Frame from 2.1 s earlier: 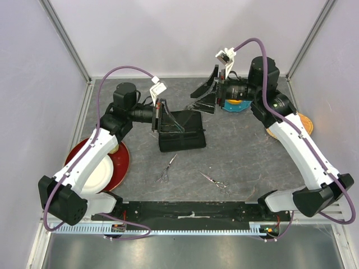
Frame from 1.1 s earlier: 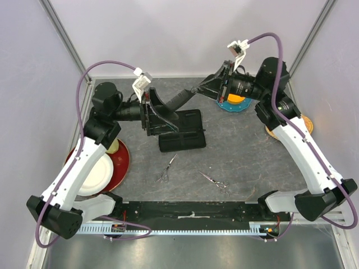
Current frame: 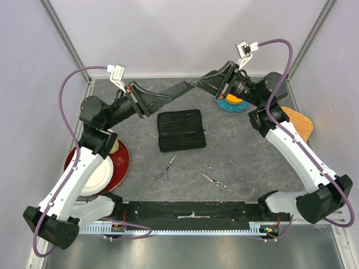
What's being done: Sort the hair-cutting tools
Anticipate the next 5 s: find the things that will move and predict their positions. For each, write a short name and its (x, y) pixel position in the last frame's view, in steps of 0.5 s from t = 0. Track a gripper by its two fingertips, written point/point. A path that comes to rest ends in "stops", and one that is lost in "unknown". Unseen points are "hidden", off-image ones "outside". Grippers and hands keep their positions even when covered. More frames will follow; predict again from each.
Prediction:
black comb: (180, 89) (180, 89) (178, 94) (167, 122) (169, 133) (172, 139) (175, 141) (177, 144) (181, 143) stops
robot's left gripper: (172, 97)/(173, 98) (172, 98)/(172, 98) (165, 97)/(165, 97) (151, 123)/(151, 123) (154, 136)/(154, 136) (155, 141)/(155, 141) (157, 144)/(157, 144) (162, 150)/(162, 150) (168, 147)/(168, 147) (170, 148)/(170, 148) (172, 149)/(172, 149)
robot's right gripper: (192, 81)/(192, 81) (191, 83)/(191, 83) (192, 90)/(200, 92) (194, 119)/(198, 121) (197, 139)/(199, 140) (198, 142)/(201, 143) (198, 142)/(200, 143) (198, 142)/(200, 143) (198, 139)/(201, 140) (202, 133)/(207, 134) (203, 138)/(206, 138)

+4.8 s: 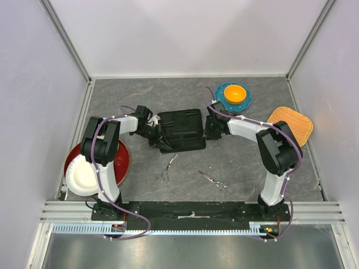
silver scissors: (215, 182) (215, 182) (215, 182) (215, 182) (215, 182) (215, 182) (216, 182) (216, 183) (216, 183) (215, 184) (208, 178)
robot's left gripper: (171, 149)/(171, 149) (174, 148)/(174, 148) (168, 150)/(179, 141) (159, 151)/(172, 144) (151, 145)/(165, 139) (148, 138)/(162, 134) (143, 136)/(159, 132) (144, 134)/(160, 130) (145, 134)/(161, 130) (151, 138)/(165, 134) (165, 143)/(176, 140)
robot's right gripper: (204, 137)/(207, 138) (202, 137)/(205, 138) (201, 137)/(205, 138) (201, 137)/(205, 138) (201, 137)/(205, 138) (193, 147)/(202, 146) (204, 174)/(213, 170) (206, 175)/(214, 171) (208, 180)/(214, 176) (211, 179)/(211, 179) (204, 168)/(204, 168)

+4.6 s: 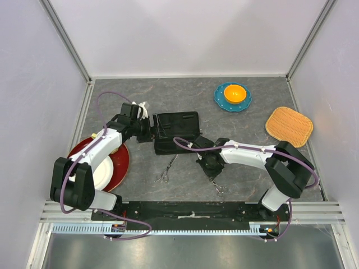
silver scissors: (215, 184) (206, 176) (198, 169) (190, 163) (190, 162) (187, 145) (176, 106) (172, 97) (173, 96) (173, 98) (175, 102)
robot's left gripper: (153, 139)/(167, 136) (168, 142)/(179, 140) (178, 145)/(187, 144) (182, 146)/(190, 145) (189, 146)/(189, 146) (189, 131)/(189, 131) (161, 89)/(161, 89) (157, 89)/(157, 89) (159, 89)/(159, 89) (159, 90)/(159, 90) (160, 106)/(164, 92)
robot's right gripper: (211, 179)/(211, 179) (201, 163)/(201, 163) (193, 154)/(193, 154) (188, 153)/(188, 153) (188, 155)/(188, 155) (182, 148)/(198, 144) (194, 115)/(210, 118) (181, 100)/(189, 105) (179, 97)/(182, 101) (181, 96)/(183, 98) (185, 99)/(185, 99)

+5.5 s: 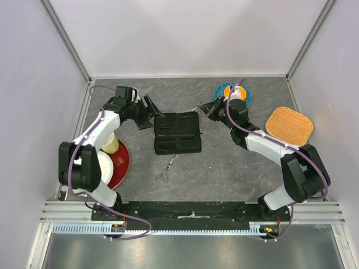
silver scissors: (192, 110) (203, 119) (201, 120) (199, 120) (194, 123) (190, 125) (186, 126) (185, 125) (185, 126) (186, 128) (190, 131)
robot's left gripper: (154, 125)/(164, 116) (153, 117)/(163, 110) (155, 122)/(163, 117) (155, 124)/(161, 121) (156, 124)/(162, 121) (154, 123)/(159, 120) (155, 124)/(160, 120) (156, 124)/(161, 121) stops
robot's right gripper: (200, 106)/(200, 106) (211, 116)/(211, 116) (210, 114)/(210, 114) (207, 117)/(207, 117) (202, 120)/(202, 120) (195, 122)/(195, 122) (194, 123)/(194, 123) (194, 122)/(194, 122) (189, 119)/(192, 123) (184, 124)/(193, 129) (188, 131)/(199, 136)

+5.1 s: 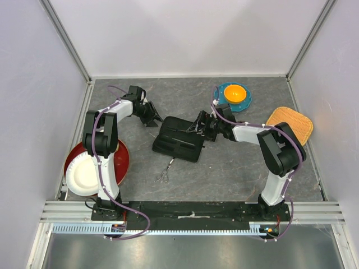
black comb: (177, 149) (181, 151) (181, 151) (181, 151) (181, 151) (181, 151) (180, 151) (180, 151) (181, 151) (182, 151) (186, 152)
black zip tool case: (179, 139) (185, 141) (185, 142) (185, 142) (185, 142) (184, 142) (184, 142) (184, 142) (185, 142) (187, 142) (189, 142)
silver scissors: (191, 131) (199, 135) (200, 137) (199, 138) (199, 138) (199, 138) (198, 137) stops
robot's left gripper: (158, 126)/(163, 122) (159, 127)/(164, 123) (161, 128)/(167, 123) (163, 131)/(169, 126) (163, 131)/(169, 126) (164, 132)/(170, 127) (165, 134)/(172, 128) (166, 134)/(172, 128) (166, 134)/(173, 129) (167, 134)/(173, 129) (169, 135)/(178, 129)
robot's right gripper: (188, 132)/(199, 137) (195, 137)/(208, 143) (200, 142)/(214, 146) (208, 140)/(216, 141) (210, 136)/(216, 138) (212, 136)/(214, 136) (212, 136)/(212, 136) (205, 135)/(210, 136) (203, 135)/(205, 135) (197, 133)/(203, 134) (196, 121)/(208, 123)

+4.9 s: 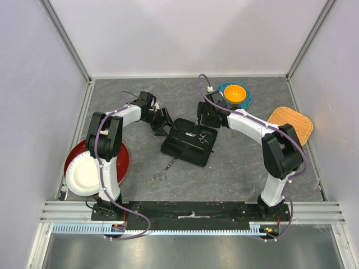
black comb: (186, 152) (189, 153) (189, 153) (190, 152) (194, 147) (197, 147) (197, 147) (197, 147) hidden hidden hidden
black zip tool case: (189, 142) (192, 143) (192, 143) (193, 142) (197, 137) stops
silver scissors: (196, 136) (198, 137) hidden hidden (204, 128) stops
silver scissors: (165, 170) (165, 170) (165, 170) (166, 169) (170, 164) (171, 163) (171, 163) (171, 163) (171, 166) (172, 169) (173, 172)
robot's left gripper: (169, 135)/(177, 129) (166, 131)/(175, 125) (150, 122)/(159, 115) (143, 120)/(154, 112) (138, 117)/(149, 110) (130, 128)/(141, 121) (135, 125)/(145, 118) (135, 125)/(145, 118) (135, 125)/(145, 118) (138, 125)/(147, 118) (140, 126)/(149, 119)
robot's right gripper: (196, 123)/(208, 125) (177, 149)/(184, 144) (175, 169)/(181, 164) (172, 163)/(181, 160) (174, 155)/(186, 153) (164, 152)/(174, 155) (171, 158)/(180, 162) (175, 155)/(182, 159) (177, 159)/(180, 161) (181, 165)/(181, 165) (180, 169)/(180, 169)

